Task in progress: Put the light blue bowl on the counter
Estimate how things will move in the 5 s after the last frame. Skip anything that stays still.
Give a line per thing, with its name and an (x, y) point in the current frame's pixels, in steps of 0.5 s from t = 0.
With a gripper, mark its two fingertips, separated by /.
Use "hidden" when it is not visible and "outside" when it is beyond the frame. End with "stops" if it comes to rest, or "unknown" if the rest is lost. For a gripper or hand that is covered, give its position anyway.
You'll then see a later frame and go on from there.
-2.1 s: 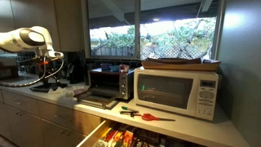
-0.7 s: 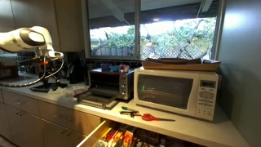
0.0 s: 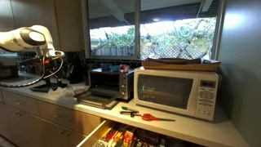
gripper: (61, 85)/(50, 87) (75, 67)/(68, 68) (82, 61)/(77, 61) (89, 64)/(86, 63) (105, 56)/(103, 59) (104, 55)/(98, 61) (106, 54)/(99, 60) (110, 61)/(102, 67) (114, 63)/(106, 68) (114, 66)/(107, 70) (113, 67)/(111, 69)

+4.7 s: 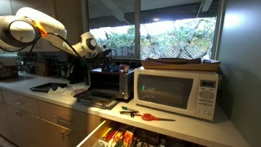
light blue bowl: (115, 68) (115, 67) (114, 65) (105, 62) (95, 59) (86, 61) (77, 65) (72, 70) (74, 75) (76, 80) (76, 82)
gripper: (114, 67)/(108, 70) (112, 67)/(111, 68) (111, 67)/(111, 67) (98, 59)/(98, 59) (87, 57)/(87, 57) (81, 60)/(80, 60) (66, 67)/(65, 68) (66, 69)/(66, 69) (67, 78)/(67, 78) (72, 80)/(72, 80) (72, 82)/(71, 82)

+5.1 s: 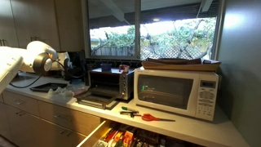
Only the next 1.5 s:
light blue bowl: (76, 82) (75, 84) (75, 86) (74, 87)
gripper: (72, 82)/(71, 82) (71, 84)/(70, 84) (71, 87)/(70, 87) (72, 86)/(69, 87)

